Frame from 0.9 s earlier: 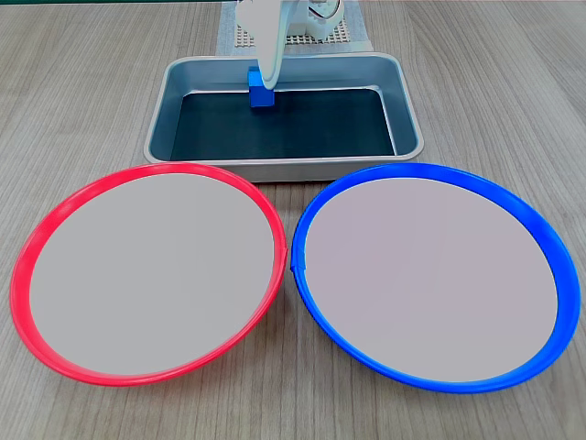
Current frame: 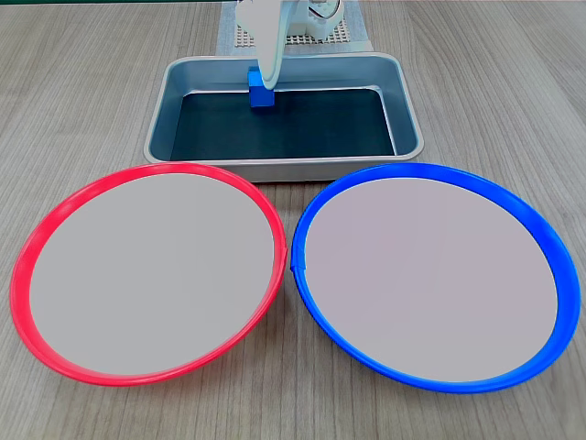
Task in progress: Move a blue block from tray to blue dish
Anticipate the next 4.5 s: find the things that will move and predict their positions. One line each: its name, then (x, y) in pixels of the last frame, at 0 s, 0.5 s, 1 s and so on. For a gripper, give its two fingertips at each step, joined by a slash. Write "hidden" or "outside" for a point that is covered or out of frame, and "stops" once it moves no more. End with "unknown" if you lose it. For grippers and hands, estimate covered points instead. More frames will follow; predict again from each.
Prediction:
blue block: (261, 89) (261, 89) (261, 89) (257, 90) (306, 97) (392, 134) (405, 203) (418, 272) stops
white robot gripper: (268, 85)/(270, 88) (256, 59)/(263, 58) (239, 56)/(270, 54) (230, 84)/(280, 84) (285, 108)/(328, 109) (366, 146)/(420, 147) (378, 208)/(424, 207) (390, 269)/(428, 266) outside (287, 67)/(287, 71)

